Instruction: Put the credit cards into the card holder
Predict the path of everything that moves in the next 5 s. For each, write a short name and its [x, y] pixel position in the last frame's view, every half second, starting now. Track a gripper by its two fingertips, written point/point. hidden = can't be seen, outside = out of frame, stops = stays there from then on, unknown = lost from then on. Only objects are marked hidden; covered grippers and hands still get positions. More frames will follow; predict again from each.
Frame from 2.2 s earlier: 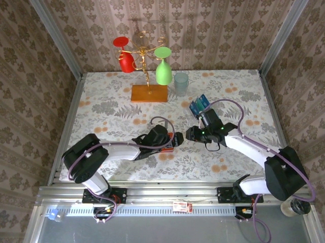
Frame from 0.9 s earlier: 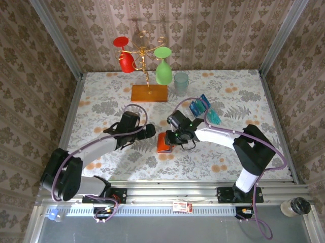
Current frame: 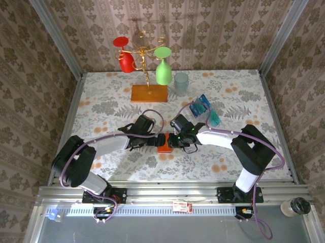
robot's right gripper: [169, 145]/[171, 145] [170, 143]/[172, 143] [176, 140]/[181, 141] [172, 141]/[177, 141] [175, 141]/[175, 141] [172, 141]/[172, 141] [170, 142]/[170, 142] [170, 142]/[170, 142] [169, 142]/[169, 142] [171, 142]/[171, 142] [169, 140]/[171, 141]

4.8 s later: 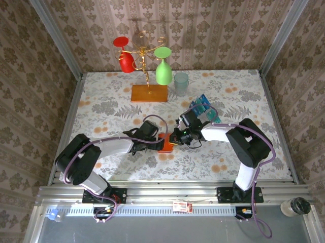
robot's left gripper: [144, 140]/[160, 143] [141, 134]/[157, 136] [119, 113]/[139, 113] [96, 119]/[117, 117] [90, 125]/[110, 122] [94, 122]/[112, 120] [94, 120]/[113, 119] [95, 119]/[113, 118] [95, 119]/[113, 118] [95, 118]/[113, 118] [96, 115]/[115, 114]
robot's right gripper: [171, 142]/[171, 142] [161, 123]/[175, 127] [190, 105]/[205, 110] [214, 115]/[232, 120] [224, 120]/[243, 125] [228, 113]/[246, 118] [235, 107]/[254, 115] [235, 113]/[252, 121] [221, 116]/[238, 119] [218, 108]/[235, 109] [216, 115]/[233, 115]

